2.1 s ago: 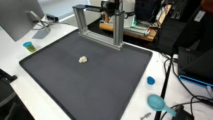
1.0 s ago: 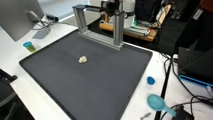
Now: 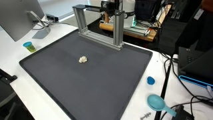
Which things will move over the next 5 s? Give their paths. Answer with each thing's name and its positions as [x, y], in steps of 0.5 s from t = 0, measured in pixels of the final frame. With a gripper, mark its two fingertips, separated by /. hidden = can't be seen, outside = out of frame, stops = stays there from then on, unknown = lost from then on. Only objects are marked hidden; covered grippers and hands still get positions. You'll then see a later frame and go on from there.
gripper: outside outside outside [102, 0]/[113, 2] [102, 1]/[114, 2] outside [102, 0]/[113, 2] [102, 4]/[113, 6] [102, 7]/[111, 9] [102, 8]/[109, 9] [102, 6]/[108, 7]

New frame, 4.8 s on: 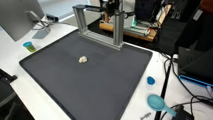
wooden roller with black mount: [107, 18] [107, 17] [108, 17] [107, 17] [102, 16] [99, 17] [100, 24] [94, 33] [88, 42] [83, 45] [79, 45]
gripper: [102, 7]/[109, 8] [102, 5]/[108, 6] [102, 4]/[109, 5] [104, 5]/[109, 5] [100, 3]/[106, 3] [95, 1]/[101, 2] [98, 8]/[105, 9] [97, 15]/[102, 16] [88, 29]/[90, 32] [79, 33]/[81, 36] [75, 33]/[77, 36]

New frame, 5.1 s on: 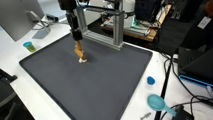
wooden roller with black mount: [78, 45] [79, 45] [81, 47] [85, 50] [85, 51] [82, 52] [80, 51] [79, 50] [78, 52] [77, 54] [76, 56]
cream-coloured dough: [83, 60] [83, 60] [83, 60] [83, 61] [82, 61] [81, 61] [80, 61] stops
gripper: [75, 33]/[77, 35] [76, 34]/[78, 36] [77, 36]/[80, 38] [82, 40]/[85, 42] [81, 40]/[83, 43] [78, 41]/[80, 44] [75, 39]/[77, 42] [75, 38]/[77, 41] [76, 40]/[78, 44] [73, 42]/[74, 46] [72, 43]/[73, 47]

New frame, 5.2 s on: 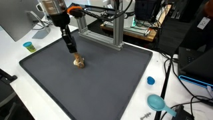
wooden roller with black mount: [77, 56] [73, 57] [70, 57] [66, 57] [58, 54] [54, 44] [67, 40] [70, 39] [71, 41] [71, 44] [72, 47]
gripper: [72, 43]/[72, 47] [69, 44]/[68, 48] [67, 45]/[66, 49] [62, 46]/[60, 50] [56, 44]/[53, 48] [46, 29]/[46, 32] [64, 26]/[68, 28] [67, 27]/[73, 28] [62, 29]/[70, 30] [72, 37]/[79, 36] [68, 38]/[75, 37]

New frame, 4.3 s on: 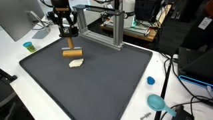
wooden roller with black mount: [71, 43] [72, 46] [73, 49] [72, 51] [72, 51] [72, 51] [73, 52] [73, 53] [59, 35] [72, 25] [80, 19]
gripper: [64, 33]/[72, 33] [72, 38]/[79, 37] [67, 39]/[74, 39] [67, 44]/[73, 44] [67, 43]/[74, 44] [67, 42]/[74, 43] [67, 44]/[74, 44] [68, 46]/[75, 46] [53, 24]/[60, 24] [71, 8]/[76, 8] [74, 9]/[80, 9]

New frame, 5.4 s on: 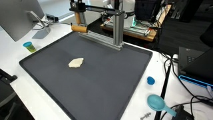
wooden roller with black mount: [78, 18] [93, 8] [102, 1] [101, 2] [96, 3] [92, 6] [97, 7] [101, 9] [103, 10] [106, 11] [107, 11]
gripper: [73, 6]/[79, 7] outside outside outside outside outside outside outside outside outside outside

